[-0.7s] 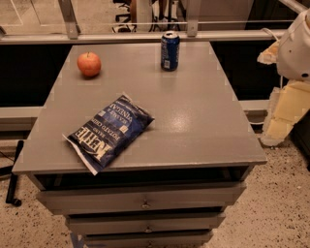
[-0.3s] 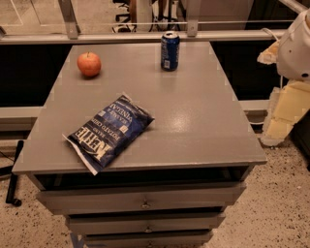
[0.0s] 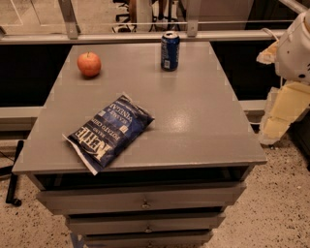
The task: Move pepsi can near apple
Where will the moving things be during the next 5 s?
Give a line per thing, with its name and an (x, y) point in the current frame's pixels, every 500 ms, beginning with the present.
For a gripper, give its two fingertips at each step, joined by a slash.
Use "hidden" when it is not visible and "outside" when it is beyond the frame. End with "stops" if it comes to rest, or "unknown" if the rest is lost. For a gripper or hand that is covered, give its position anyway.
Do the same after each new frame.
blue pepsi can: (170, 51) (170, 51) (170, 51) (170, 51) (170, 51) (170, 51) (173, 48) (176, 44) (180, 40) (164, 41) (144, 43)
robot gripper with yellow fingers: (265, 141)/(258, 59) (236, 123)/(244, 54) (208, 101)/(229, 46) (190, 80)/(215, 39) (175, 68)/(199, 37) (161, 60)/(180, 38) (161, 54)/(176, 37) (166, 49)/(178, 35) (172, 45)/(180, 33) (155, 46)/(164, 34) (136, 48)/(144, 36)

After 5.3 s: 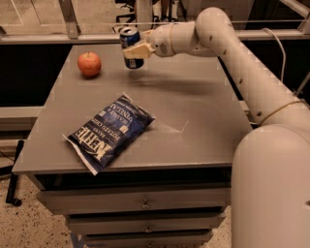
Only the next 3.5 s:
blue pepsi can: (132, 47) (120, 49) (115, 52) (112, 55) (110, 58) stops
robot gripper with yellow fingers: (124, 53)/(131, 40) (112, 55)/(120, 42) (106, 57)/(115, 42) (102, 60)/(114, 42) (99, 63)/(112, 43) (116, 61)/(134, 37) (134, 58)/(155, 31) (146, 57)/(170, 27)

